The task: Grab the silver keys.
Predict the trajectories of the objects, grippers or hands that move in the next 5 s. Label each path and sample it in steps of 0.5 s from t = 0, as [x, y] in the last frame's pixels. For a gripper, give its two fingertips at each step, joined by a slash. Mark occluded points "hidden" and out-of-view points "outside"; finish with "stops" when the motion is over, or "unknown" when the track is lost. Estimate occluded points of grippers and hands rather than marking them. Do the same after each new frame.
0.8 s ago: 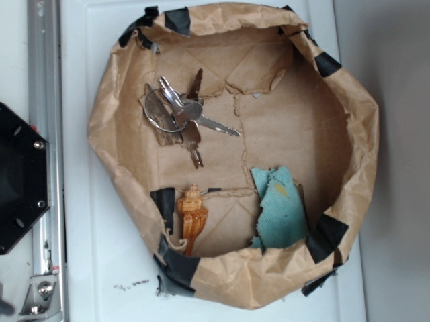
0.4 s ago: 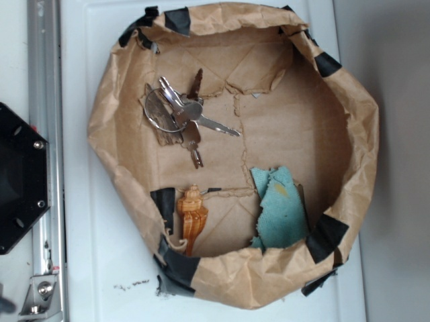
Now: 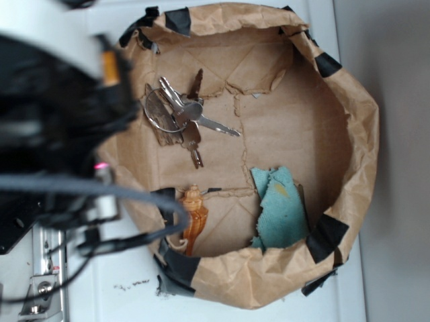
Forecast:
robot's right gripper: [76, 101]/[90, 203] [182, 88]/[165, 169] [185, 110]/[166, 180] [186, 110]/[167, 180] [192, 110]/[175, 179] [212, 110]/[199, 174] [182, 107]/[166, 167] [175, 105]/[159, 163] [167, 102]/[150, 159] [183, 102]/[169, 155] [179, 113]/[170, 145]

